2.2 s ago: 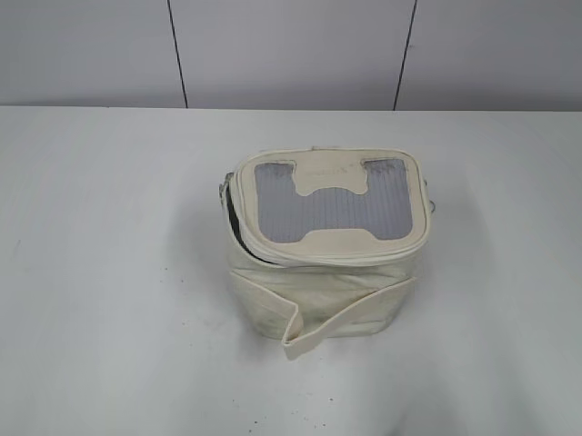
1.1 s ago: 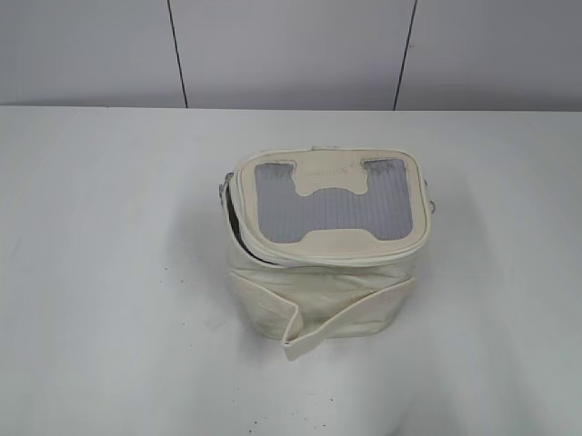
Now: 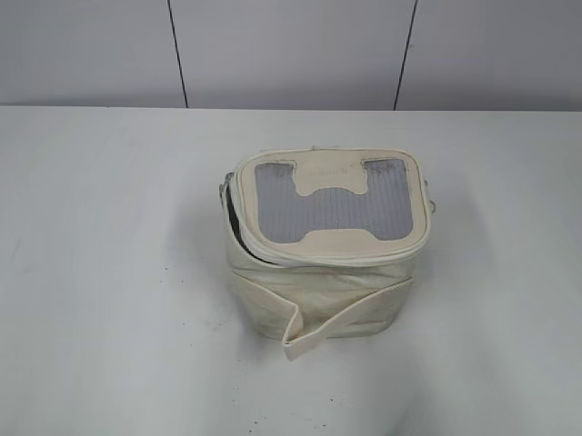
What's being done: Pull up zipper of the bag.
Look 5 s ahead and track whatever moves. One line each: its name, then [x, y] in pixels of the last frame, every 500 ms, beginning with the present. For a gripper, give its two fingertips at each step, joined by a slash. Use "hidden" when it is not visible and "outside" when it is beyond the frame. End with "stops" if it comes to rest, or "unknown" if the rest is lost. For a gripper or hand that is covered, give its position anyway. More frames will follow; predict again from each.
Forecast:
metal ring zipper pull: [223, 190] [223, 190] [223, 190] [223, 190] [223, 190] [219, 191] [217, 182] [216, 178] stops
robot's left gripper: outside outside [58, 166]/[79, 166] [112, 167]/[129, 164] [155, 171]/[170, 172] [162, 172]/[180, 180] [168, 164]/[188, 177] [172, 157]/[188, 188] [210, 144]/[218, 188] [210, 142]/[214, 187] [220, 163]/[221, 206]
robot's right gripper: outside outside [376, 126]/[408, 92] [297, 125]/[315, 106] [274, 167]/[290, 150] [274, 182]/[286, 169] [281, 180]/[282, 178] [280, 172]/[281, 170] stops

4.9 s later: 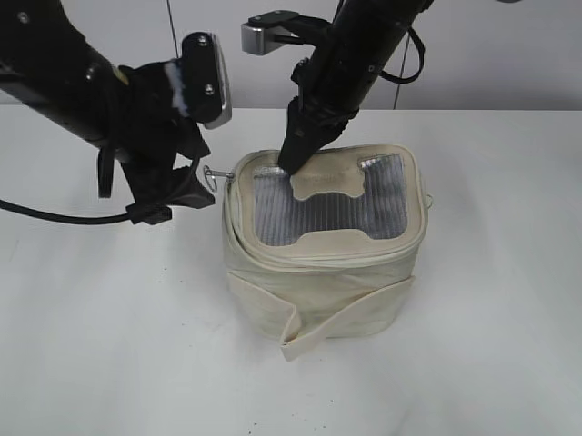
cream fabric bag with mesh lid: [324, 240] [324, 240] [322, 240] [319, 241] [319, 240] [321, 235] [326, 233] [334, 233] [347, 228] [349, 224] [351, 224]
metal ring zipper pull: [216, 177] [215, 179] [210, 182] [203, 190] [209, 203] [214, 212] [237, 233] [275, 258] [344, 263] [338, 247] [377, 243]
robot's left gripper: [214, 161]/[217, 204] [225, 182]/[225, 198] [217, 195]/[217, 195] [204, 213]/[204, 213] [212, 237]/[212, 238] [214, 234]/[214, 234] [220, 250]/[220, 250] [265, 314]/[265, 314] [344, 308]/[344, 308] [325, 284]/[325, 284] [363, 275]/[363, 275]
robot's right gripper: [279, 172]/[281, 171] [279, 172]/[281, 171] [279, 172]/[280, 171] [271, 173]/[273, 172] [268, 172]/[270, 171] [279, 163]/[281, 161] [290, 158]/[291, 157] [297, 156]/[299, 155] [300, 157]/[302, 156] [306, 152]/[309, 151] [305, 152]/[307, 151]

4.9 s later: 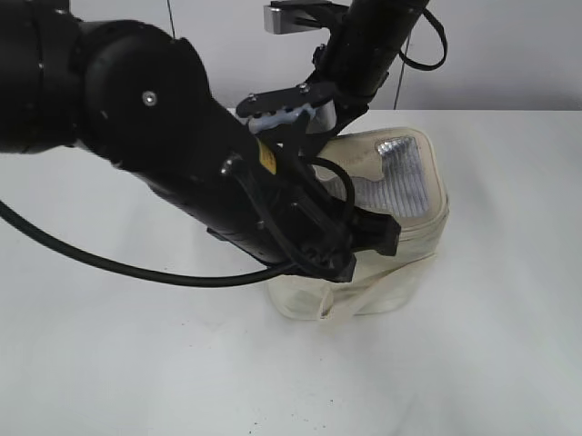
metal ring zipper pull: [376, 243] [383, 248] [366, 263] [349, 273] [348, 271] [344, 272] [347, 272] stops
robot's left gripper: [360, 277]/[360, 277] [395, 273]/[395, 273] [384, 278]/[388, 279] [316, 174]/[363, 194] [222, 81]/[260, 95] [286, 62]/[319, 75] [374, 97]/[403, 108] [388, 131]/[414, 144] [392, 144]/[417, 156] [400, 160]/[403, 161] [399, 166]/[401, 167]
robot's right gripper: [305, 152]/[307, 151] [304, 152]/[306, 151] [304, 152]/[306, 151] [291, 144]/[315, 137] [339, 118]/[366, 111] [409, 86]/[439, 83] [463, 134]/[497, 128] [482, 188]/[518, 182] [477, 191]/[513, 187] [491, 199]/[526, 195] [460, 224]/[487, 217]

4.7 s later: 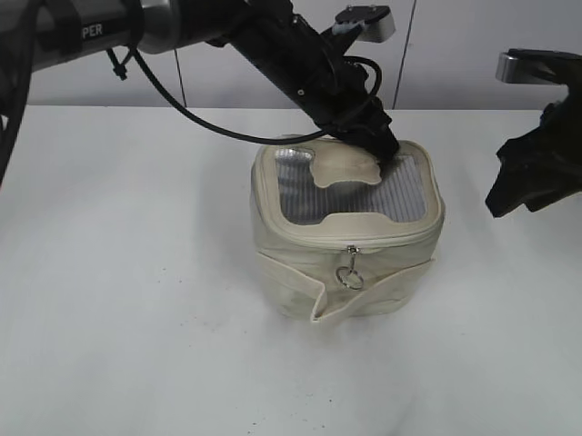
metal ring zipper pull: [350, 271] [349, 274] [348, 276] [346, 277] [347, 278] [348, 279] [347, 278] [341, 277] stops
metal ring zipper pull: hidden hidden [439, 185] [442, 186] [449, 193] [446, 223] [428, 267] [376, 276] [349, 281] stops
robot's left gripper: [400, 163]/[402, 164] [399, 166]/[401, 168] [399, 167]/[401, 168] [398, 166]/[400, 168] [398, 166]/[400, 167] [398, 166]/[400, 167] [399, 167]/[401, 168] [399, 170]/[401, 171] [378, 152]/[388, 158] [253, 37]/[279, 47] outside
robot's right gripper: [491, 215]/[524, 210] [444, 215]/[469, 206] [413, 216]/[432, 208] [427, 201]/[427, 201] [452, 221]/[453, 221] [473, 248]/[473, 248] [451, 311]/[451, 311] [315, 308]/[315, 308] [361, 274]/[415, 259] [544, 216]/outside outside

